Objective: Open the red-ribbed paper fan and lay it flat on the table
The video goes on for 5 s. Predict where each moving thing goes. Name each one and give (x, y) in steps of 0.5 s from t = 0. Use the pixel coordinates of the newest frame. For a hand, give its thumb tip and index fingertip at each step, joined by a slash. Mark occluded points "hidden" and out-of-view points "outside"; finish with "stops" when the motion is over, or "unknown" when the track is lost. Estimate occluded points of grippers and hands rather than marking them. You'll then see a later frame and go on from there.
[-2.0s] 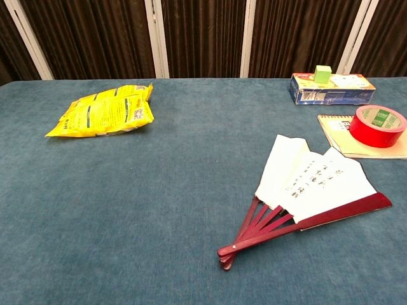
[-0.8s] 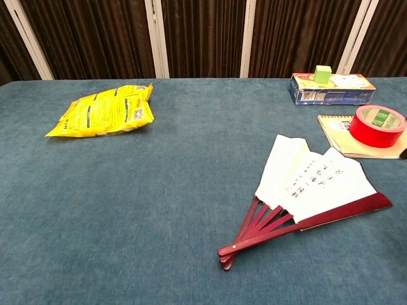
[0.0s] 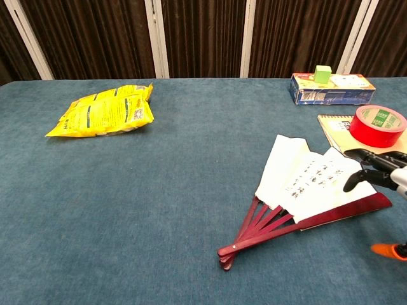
red-ribbed paper fan: (307, 194) (307, 194) (307, 194) (307, 194) (301, 191) (303, 192) (299, 189) (319, 165) (315, 139) (291, 102) (232, 74)
right robot hand: (372, 248)/(345, 191) (353, 237)/(335, 196) (337, 236)/(322, 201) (328, 231)/(319, 204) (324, 215)/(320, 201) (322, 218)/(319, 205) (321, 212)/(318, 198) (337, 166)/(338, 156) (331, 121)/(333, 111) (293, 71)/(295, 58) (232, 34)/(235, 19)

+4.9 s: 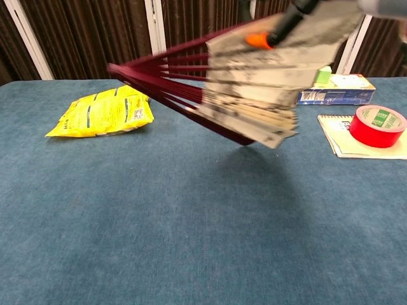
red-ribbed paper fan: (245, 76) (181, 64) (140, 64) (149, 64) (140, 60) (139, 61) (127, 64) (143, 43) (148, 27) (167, 37) (177, 50)
left robot hand: outside (27, 163)/(34, 89) (87, 149)/(94, 97) (87, 139)/(90, 118) (110, 154)/(118, 122) (138, 161)/(140, 127) (141, 146)/(132, 132) (119, 124)/(109, 114) (68, 76)/(58, 68) (56, 76)/(49, 68) (39, 76)/(32, 67)
right robot hand: (245, 39)/(247, 24) (179, 15)/(184, 0) (135, 14)/(141, 0) (150, 6)/(154, 0) (153, 0)/(155, 0) (154, 0)/(156, 0) outside outside outside (265, 5)/(266, 0) (280, 32)/(286, 20)

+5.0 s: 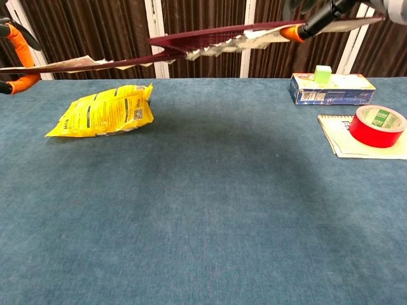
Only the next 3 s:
red-ribbed paper fan: (177, 50) (153, 78) (153, 107) (156, 122) stops
left robot hand: (39, 76)/(32, 67) (41, 82)/(34, 73) (45, 98)/(42, 89) (27, 141)/(44, 88) outside outside outside
right robot hand: (280, 32)/(286, 20) (296, 68)/(281, 51) (331, 83)/(309, 37) (355, 90)/(332, 40) (356, 94)/(336, 39) outside outside

